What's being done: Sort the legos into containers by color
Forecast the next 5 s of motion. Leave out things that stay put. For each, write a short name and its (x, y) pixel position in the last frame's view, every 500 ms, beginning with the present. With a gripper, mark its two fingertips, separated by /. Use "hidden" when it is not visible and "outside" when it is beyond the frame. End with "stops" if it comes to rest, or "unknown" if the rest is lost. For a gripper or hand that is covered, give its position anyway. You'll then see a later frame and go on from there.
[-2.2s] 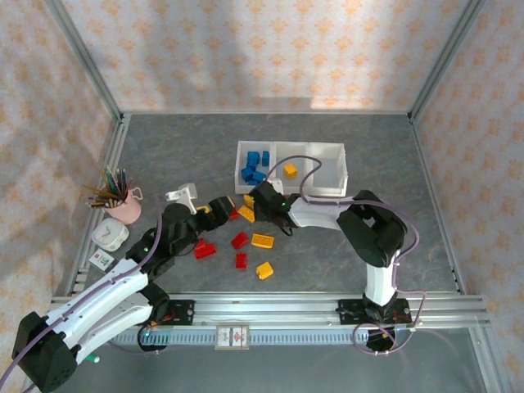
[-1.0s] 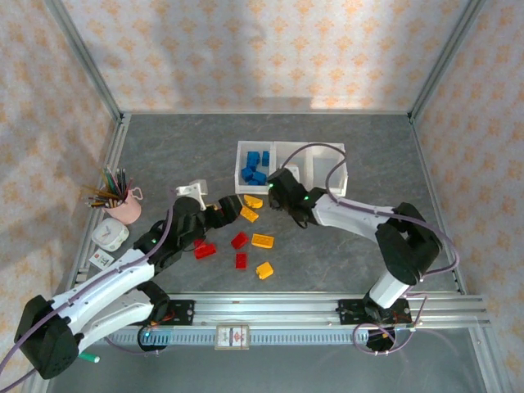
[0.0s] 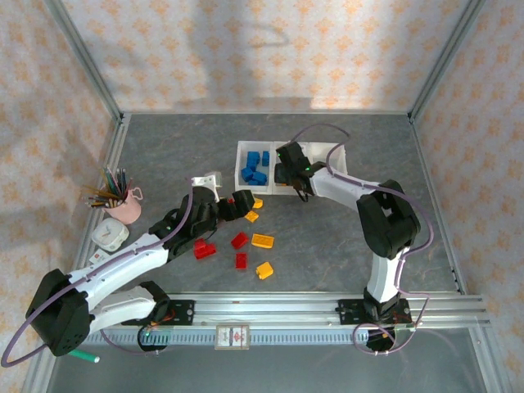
long yellow lego brick: (248, 214) (248, 214) (248, 214) (248, 214) hidden hidden (260, 214) hidden (283, 173) stops
robot's left gripper: (227, 199)/(251, 194) (221, 195)/(244, 190) (208, 204)/(231, 197) (203, 206)/(227, 198) (203, 206)/(226, 198) (203, 206)/(226, 198) (210, 207)/(234, 200) (221, 197)/(245, 192) (222, 194)/(246, 189) (212, 195)/(236, 190) (203, 202)/(226, 194)
robot's right gripper: (281, 173)/(297, 173) (273, 184)/(291, 183) (252, 214)/(271, 208) (246, 221)/(262, 213) (246, 218)/(257, 212) (251, 219)/(258, 215) (271, 204)/(279, 202) (285, 170)/(294, 170) (280, 167)/(296, 167) (263, 197)/(283, 194) (251, 202)/(273, 202)

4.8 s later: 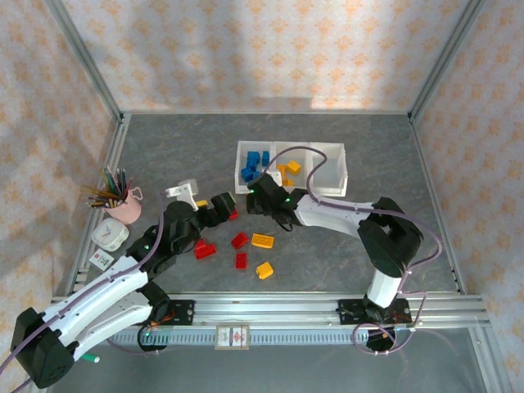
robot's left gripper: (206, 201)/(229, 194) (201, 201)/(224, 193) (199, 202)/(222, 194) (199, 202)/(222, 194) (207, 204)/(230, 197) (221, 194)/(244, 188) (219, 191)/(242, 185) (205, 203)/(228, 196) (199, 210)/(222, 202) stops
robot's right gripper: (254, 201)/(276, 200) (244, 201)/(267, 200) (245, 196)/(267, 197) (252, 199)/(268, 199) (265, 189)/(282, 191) (280, 161)/(298, 164) (276, 166)/(299, 168) (263, 224)/(287, 217) (259, 248)/(284, 237) (261, 235)/(281, 229) (265, 234)/(273, 232)

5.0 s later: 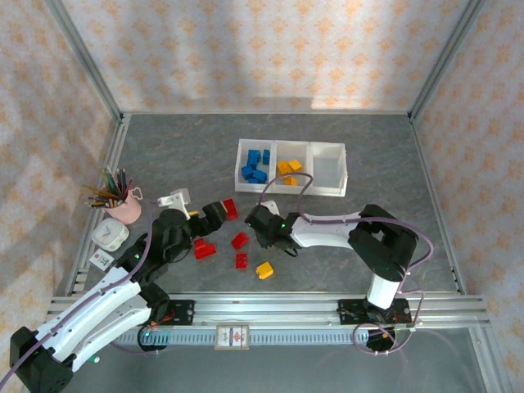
robot's left gripper: (198, 212)/(221, 204) (202, 209)/(226, 201) (212, 196)/(236, 190) (216, 191)/(240, 184) (215, 187)/(239, 181) (206, 197)/(228, 191) (196, 211)/(218, 204) (191, 217)/(213, 209) (191, 219)/(213, 210) (195, 213)/(218, 204) (204, 199)/(228, 191)
robot's right gripper: (265, 234)/(273, 232) (263, 216)/(269, 214) (281, 167)/(288, 167) (284, 156)/(293, 157) (281, 158)/(300, 158) (268, 204)/(292, 199) (255, 259)/(280, 249) (254, 276)/(275, 266) (259, 271)/(270, 266) (267, 223)/(279, 222) (280, 173)/(293, 174)

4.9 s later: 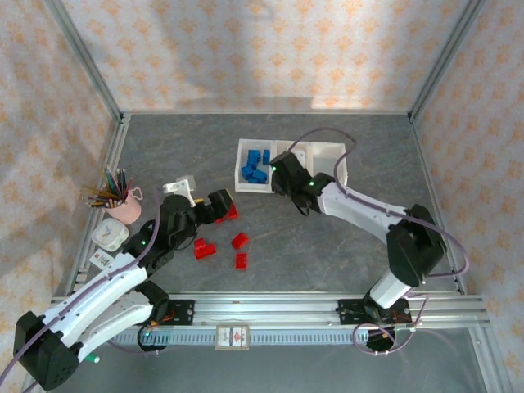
red lego brick: (240, 240) (240, 240) (240, 240) (240, 240) hidden hidden hidden (243, 235) (272, 214) (302, 192) (326, 176)
robot's left gripper: (203, 200)/(226, 192) (210, 190)/(233, 183) (209, 189)/(232, 182) (199, 198)/(222, 191) (191, 211)/(214, 203) (189, 213)/(212, 204) (189, 213)/(212, 204) (189, 213)/(213, 205) (197, 207)/(221, 199) (213, 196)/(237, 190) (217, 194)/(241, 189)
robot's right gripper: (279, 179)/(292, 180) (284, 156)/(299, 157) (280, 160)/(299, 161) (252, 202)/(275, 198) (233, 239)/(256, 232) (233, 243)/(251, 237) (238, 240)/(248, 237) (238, 233)/(245, 231) (269, 199)/(276, 199) (330, 165)/(337, 168) (323, 163)/(337, 168)

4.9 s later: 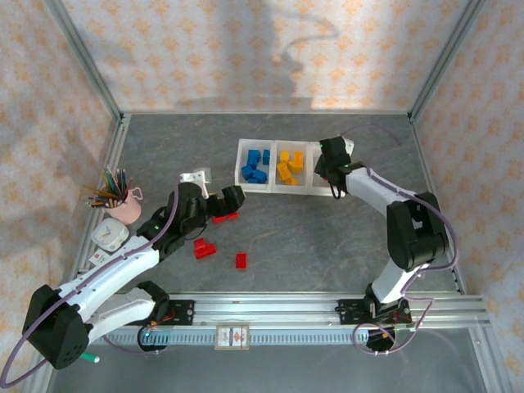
red lego brick: (241, 260) (241, 260) (241, 260) (241, 260) hidden hidden hidden hidden (319, 174) hidden (327, 171)
robot's left gripper: (217, 195)/(241, 189) (214, 191)/(237, 186) (200, 203)/(224, 197) (188, 212)/(211, 204) (184, 215)/(208, 206) (185, 216)/(209, 207) (194, 215)/(217, 206) (215, 207)/(237, 201) (225, 202)/(248, 196) (223, 198)/(246, 193) (201, 202)/(224, 195)
robot's right gripper: (324, 164)/(336, 169) (306, 162)/(323, 165) (262, 211)/(283, 209) (235, 258)/(258, 250) (234, 260)/(253, 253) (244, 257)/(252, 255) (258, 229)/(266, 229) (317, 178)/(326, 180) (318, 164)/(329, 167) (316, 155)/(331, 159) (261, 187)/(282, 184)

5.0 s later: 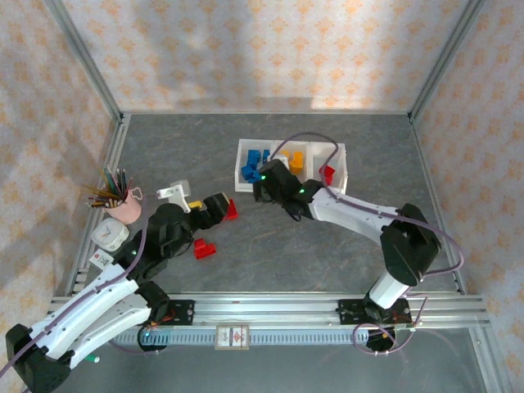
long red lego brick: (231, 209) (231, 209) hidden hidden hidden hidden hidden hidden hidden (323, 174) (323, 174)
robot's left gripper: (200, 202)/(223, 195) (187, 210)/(211, 201) (186, 210)/(210, 201) (185, 210)/(209, 201) (190, 212)/(214, 203) (213, 207)/(236, 201) (226, 200)/(249, 195) (222, 197)/(246, 193) (198, 203)/(222, 196) (178, 211)/(202, 201) (173, 214)/(196, 202)
robot's right gripper: (261, 187)/(281, 185) (233, 224)/(253, 216) (228, 220)/(244, 213) (231, 213)/(239, 209) (246, 213)/(253, 210) (298, 176)/(306, 177) (322, 165)/(331, 168) (310, 157)/(326, 160) (253, 191)/(273, 189) (220, 214)/(242, 208) (209, 216)/(228, 209)

